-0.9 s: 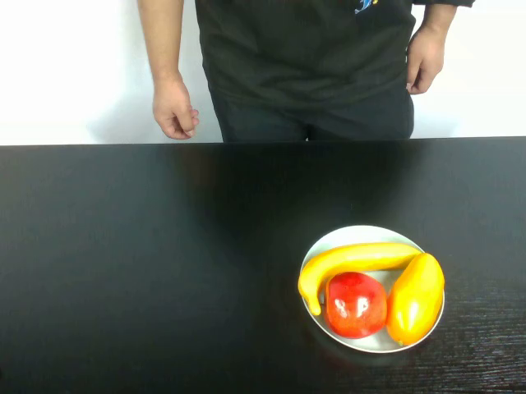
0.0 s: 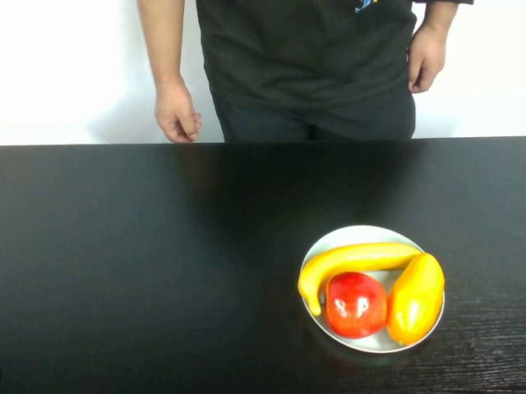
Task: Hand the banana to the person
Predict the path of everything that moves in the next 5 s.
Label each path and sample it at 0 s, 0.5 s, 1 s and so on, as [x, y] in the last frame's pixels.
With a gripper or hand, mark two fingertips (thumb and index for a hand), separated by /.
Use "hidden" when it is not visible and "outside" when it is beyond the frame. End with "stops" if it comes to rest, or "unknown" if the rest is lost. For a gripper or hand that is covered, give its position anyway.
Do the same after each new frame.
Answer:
yellow banana: [352, 262] [352, 262] [352, 262] [352, 262] [352, 262] [352, 263] [346, 248] [337, 239] [329, 186] [321, 123] [312, 99]
white bowl: [372, 289] [372, 289] [372, 289] [372, 289] [372, 289] [372, 289] [373, 288] [379, 291] [382, 293] stops
red apple: [356, 305] [356, 305] [356, 305] [356, 305] [356, 305] [356, 305] [356, 303] [362, 308] [367, 312] [371, 315] [374, 317]
yellow-orange mango: [416, 299] [416, 299] [416, 299] [416, 299] [416, 299] [416, 299] [417, 297] [423, 296] [427, 297] [429, 298] [431, 299]
black robot gripper: outside outside outside outside [481, 261]/[464, 235] [410, 269]/[390, 250] [397, 268]/[377, 251] [388, 267]/[370, 246] [385, 227]/[367, 200] [383, 178]/[366, 143] [373, 156]/[358, 119]
human hand on the left: [194, 137]/[187, 141] [194, 137]/[187, 141] [194, 137]/[188, 141] [198, 138]/[191, 142] [202, 139]/[196, 143] [199, 137]/[193, 141] [199, 137]/[192, 141] [198, 136]/[191, 141] [211, 156]/[229, 168] [228, 181]/[276, 203] [233, 193]/[300, 217]

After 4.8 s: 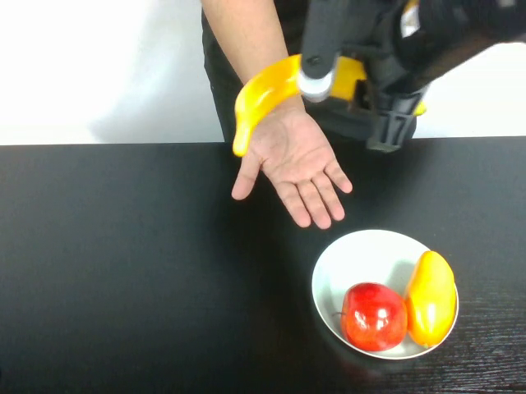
yellow banana: [316, 85] [306, 121] [296, 150] [289, 147] [282, 144] [278, 143] [279, 145] [279, 145] [272, 146] stops
black robot gripper: [381, 149]/[365, 108] [361, 168]/[348, 135] [357, 187]/[348, 161] [422, 208]/[412, 183] [486, 229]/[475, 206] [524, 242]/[514, 220] outside outside outside outside outside
human hand on the left: [238, 196]/[305, 224] [226, 188]/[293, 205] [217, 179]/[281, 187] [219, 168]/[272, 170] [221, 158]/[263, 152] [224, 153]/[258, 143] [226, 155]/[259, 144] [225, 154]/[260, 143] [217, 154]/[251, 144] stops

